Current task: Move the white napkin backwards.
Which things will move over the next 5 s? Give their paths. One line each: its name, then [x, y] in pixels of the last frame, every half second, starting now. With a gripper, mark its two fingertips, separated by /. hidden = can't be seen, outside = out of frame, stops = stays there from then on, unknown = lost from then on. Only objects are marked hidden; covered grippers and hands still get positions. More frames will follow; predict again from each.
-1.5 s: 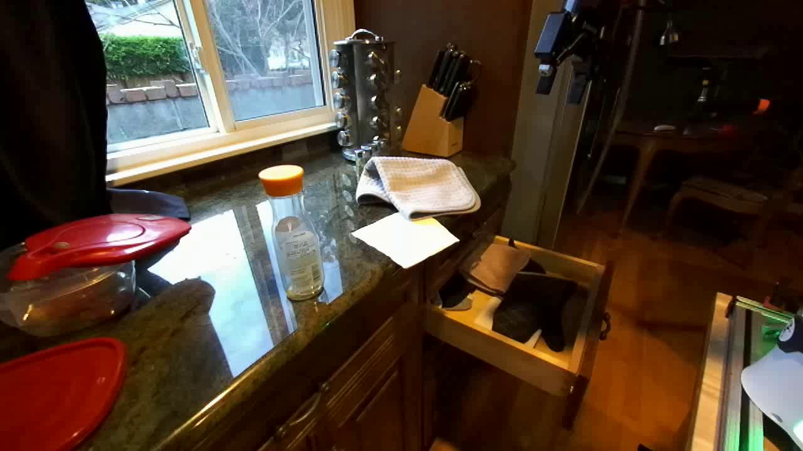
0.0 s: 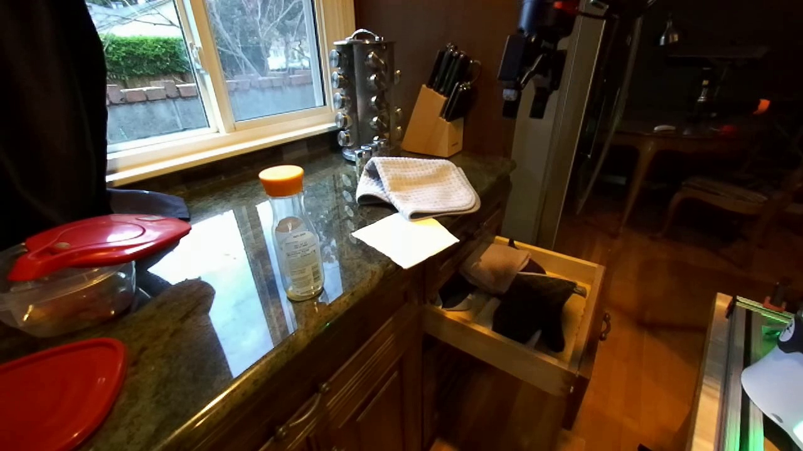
white paper napkin: [405, 237] [405, 237] [405, 237] [405, 237] [405, 237] [405, 237] [403, 235] [384, 217] [354, 188] [324, 160] [276, 169]
gripper: [535, 118]/[511, 119] [473, 145]/[460, 159] [434, 178]/[435, 198] [427, 178]/[431, 198] [410, 202]/[417, 224] [395, 216]/[404, 239] [389, 227]/[400, 248] [386, 229]/[389, 237] [367, 199]/[367, 199] [320, 155]/[320, 156] [257, 155]/[257, 156]

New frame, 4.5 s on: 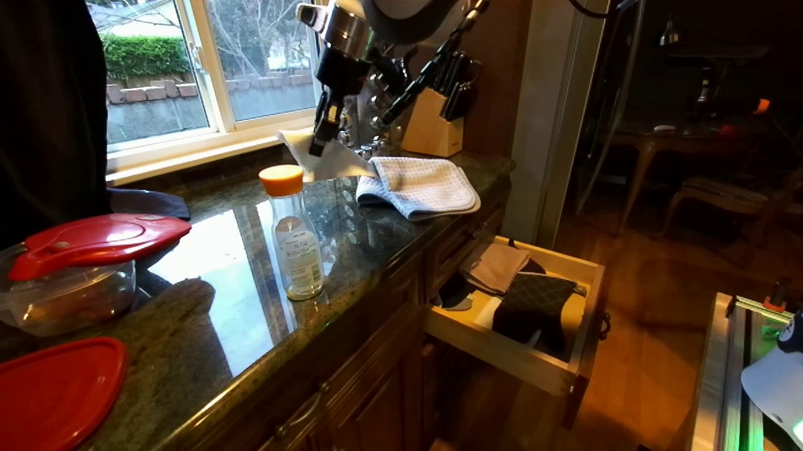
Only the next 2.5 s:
white paper napkin: [322, 158] [273, 170] [224, 182] [263, 206] [284, 212] [285, 212]
gripper: [316, 154]/[316, 154] [253, 156]/[253, 157] [210, 174]/[209, 176] [224, 160]/[212, 178] [276, 145]/[248, 166] [313, 117]/[267, 131]

